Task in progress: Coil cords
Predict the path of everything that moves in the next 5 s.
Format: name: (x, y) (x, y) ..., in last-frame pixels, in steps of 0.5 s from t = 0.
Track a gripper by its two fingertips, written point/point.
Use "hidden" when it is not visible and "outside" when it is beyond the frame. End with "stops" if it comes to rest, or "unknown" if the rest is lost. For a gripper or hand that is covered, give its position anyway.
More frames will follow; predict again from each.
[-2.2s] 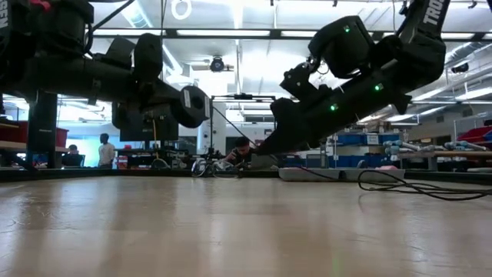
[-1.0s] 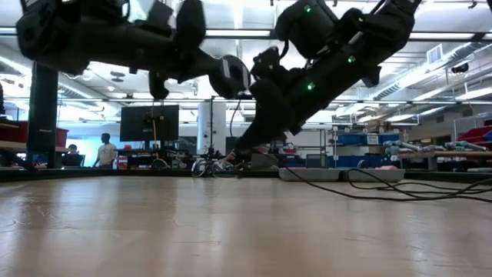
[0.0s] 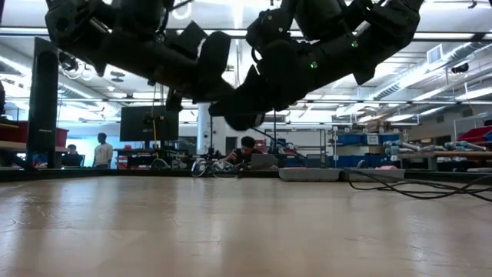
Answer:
black spool with white labels: (244, 111) (228, 145) (211, 138) (195, 112) (189, 111) (189, 111) (189, 110) (190, 109) (205, 103) (213, 122) (215, 147)
thin black cord: (371, 171) (372, 171) (369, 170) (366, 168) (365, 168) (363, 171) (363, 171) (363, 171) (362, 175) stops
robot's left gripper: (240, 96)/(240, 96) (228, 134)/(228, 134) (216, 133)/(216, 133) (186, 101)/(186, 101) (184, 102)/(184, 102) (184, 102)/(184, 102) (184, 100)/(184, 100) (184, 101)/(184, 101) (197, 84)/(197, 84) (218, 112)/(218, 112) (215, 133)/(215, 133)
robot's right gripper: (211, 111)/(211, 111) (214, 114)/(214, 114) (251, 151)/(252, 150) (268, 168)/(269, 167) (290, 147)/(292, 147) (290, 131)/(294, 134) (253, 147)/(260, 145) (256, 144)/(257, 143) (250, 158)/(250, 158) (197, 144)/(197, 144) (231, 122)/(231, 122)

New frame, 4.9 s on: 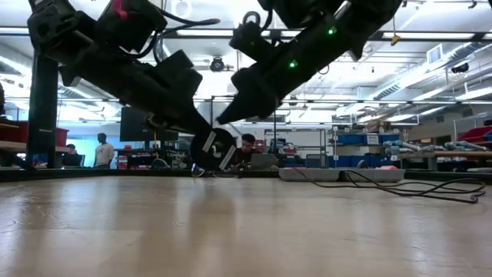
black spool with white labels: (213, 149) (223, 135) (195, 119) (189, 113) (189, 112) (189, 110) (191, 99) (193, 93) (193, 96) (193, 105) (197, 112)
thin black cord: (363, 175) (369, 178) (360, 165) (358, 155) (358, 156) (356, 161) (350, 167) stops
robot's left gripper: (214, 134)/(214, 134) (223, 119)/(223, 119) (189, 107)/(189, 107) (183, 101)/(183, 101) (183, 102)/(183, 102) (184, 101)/(184, 101) (186, 86)/(186, 86) (188, 80)/(188, 80) (188, 84)/(188, 84) (188, 96)/(188, 96) (184, 118)/(184, 118)
robot's right gripper: (220, 120)/(220, 120) (260, 164)/(261, 163) (287, 156)/(289, 156) (300, 127)/(302, 128) (297, 120)/(300, 123) (294, 98)/(300, 103) (269, 116)/(275, 126) (213, 117)/(220, 123) (211, 102)/(214, 106) (212, 104)/(212, 104) (213, 100)/(213, 100)

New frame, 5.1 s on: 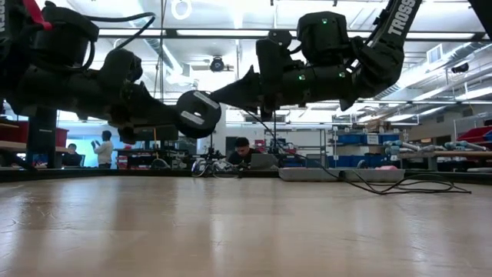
black spool with white labels: (198, 114) (198, 114) (197, 112) (197, 109) (211, 103) (228, 95) (232, 94) (233, 91) (237, 77) (234, 92) (233, 92)
thin black cord: (351, 168) (351, 168) (351, 168) (351, 168) (352, 167) (355, 165) (355, 165) (355, 166) (354, 171) (341, 171) (332, 167)
robot's left gripper: (184, 119)/(184, 119) (184, 117)/(184, 117) (179, 120)/(179, 120) (181, 115)/(181, 115) (192, 102)/(192, 102) (214, 98)/(214, 98) (218, 93)/(218, 93) (219, 93)/(219, 93) (223, 77)/(223, 77) (220, 93)/(220, 93) (220, 92)/(220, 92)
robot's right gripper: (213, 96)/(213, 96) (212, 96)/(212, 96) (233, 119)/(234, 122) (309, 115)/(309, 115) (293, 123)/(294, 123) (295, 138)/(296, 137) (292, 136)/(297, 134) (291, 138)/(295, 137) (253, 160)/(253, 160) (244, 141)/(244, 141) (270, 112)/(270, 112)

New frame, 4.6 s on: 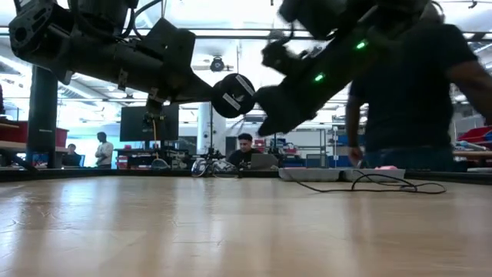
black spool with white labels: (233, 95) (233, 91) (231, 106) (235, 107) (236, 103) (237, 99) (236, 91) (230, 75) (228, 67) (227, 61) (227, 60)
thin black cord: (338, 171) (331, 166) (320, 157) (328, 162) (332, 165) (333, 167) (333, 168) (331, 162) (329, 162) stops
robot's left gripper: (220, 95)/(220, 95) (221, 89)/(221, 89) (218, 106)/(218, 106) (222, 107)/(222, 107) (223, 106)/(223, 106) (223, 104)/(223, 104) (223, 90)/(223, 90) (218, 79)/(218, 79) (214, 69)/(214, 69) (213, 61)/(213, 61) (213, 60)/(213, 60)
robot's right gripper: (260, 133)/(260, 133) (265, 122)/(265, 122) (228, 87)/(228, 87) (249, 95)/(249, 95) (253, 100)/(253, 100) (295, 122)/(295, 122) (300, 162)/(300, 162) (310, 166)/(311, 168) (351, 107)/(351, 115) (286, 101)/(289, 104) (248, 106)/(254, 103)

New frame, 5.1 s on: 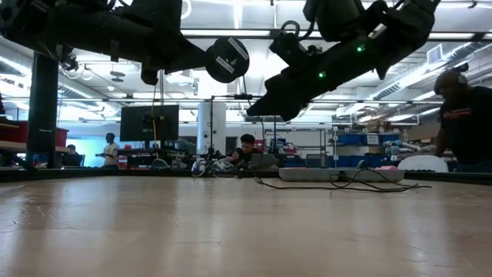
black spool with white labels: (228, 60) (225, 58) (221, 74) (217, 103) (220, 106) (219, 95) (216, 82) (216, 81) (218, 74) (219, 68) (218, 68)
thin black cord: (326, 165) (324, 166) (322, 169) (320, 172) (321, 174) (325, 171) (327, 168) (327, 168) (327, 166) (327, 165) (324, 168)
robot's left gripper: (214, 60)/(214, 60) (215, 52)/(215, 52) (208, 77)/(208, 77) (199, 111)/(199, 111) (209, 102)/(209, 102) (207, 84)/(207, 84) (203, 80)/(203, 80) (203, 79)/(203, 79) (206, 70)/(206, 70) (207, 67)/(207, 67) (206, 63)/(206, 63)
robot's right gripper: (248, 112)/(253, 108) (255, 120)/(255, 120) (205, 122)/(205, 122) (216, 102)/(216, 102) (248, 123)/(248, 123) (257, 153)/(258, 153) (288, 157)/(289, 157) (267, 127)/(270, 130) (261, 119)/(266, 124) (255, 119)/(260, 123) (248, 130)/(248, 130)

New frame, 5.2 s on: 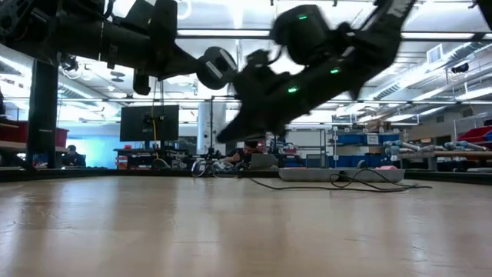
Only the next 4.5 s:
black spool with white labels: (217, 68) (208, 100) (208, 114) (209, 112) (210, 111) (212, 104) (214, 95) (215, 87) (216, 86) (214, 92)
thin black cord: (323, 169) (317, 169) (318, 169) (324, 169) (329, 169) (331, 168) (331, 166) (331, 165) (321, 168) (306, 174)
robot's left gripper: (204, 66)/(204, 66) (197, 97)/(197, 97) (196, 109)/(196, 109) (195, 114)/(195, 114) (199, 106)/(199, 106) (202, 92)/(202, 92) (202, 85)/(202, 85) (203, 85)/(203, 85) (205, 75)/(205, 75) (200, 98)/(200, 98)
robot's right gripper: (218, 140)/(218, 140) (175, 113)/(175, 113) (185, 108)/(185, 108) (232, 108)/(232, 108) (260, 152)/(260, 152) (308, 132)/(308, 133) (282, 144)/(285, 148) (276, 146)/(277, 146) (243, 154)/(243, 154) (185, 153)/(185, 153)

